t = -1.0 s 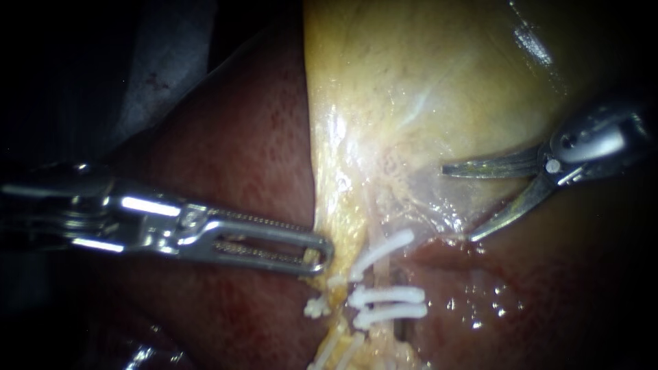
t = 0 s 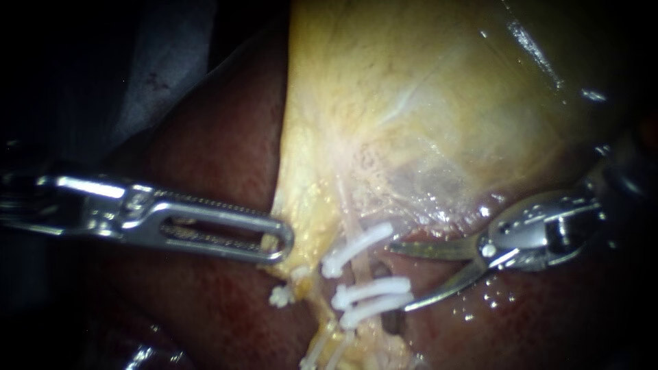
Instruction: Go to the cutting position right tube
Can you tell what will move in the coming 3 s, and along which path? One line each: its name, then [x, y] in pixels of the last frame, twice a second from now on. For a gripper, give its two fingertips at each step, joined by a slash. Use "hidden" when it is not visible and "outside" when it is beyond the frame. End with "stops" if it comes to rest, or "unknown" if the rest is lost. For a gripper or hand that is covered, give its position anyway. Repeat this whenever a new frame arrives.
right gripper: [390, 247]/[403, 308] [368, 260]/[379, 320] [359, 258]/[362, 312] [351, 264]/[347, 309] [345, 272]/[335, 305] [340, 284]/[334, 298] [338, 289]/[334, 295]

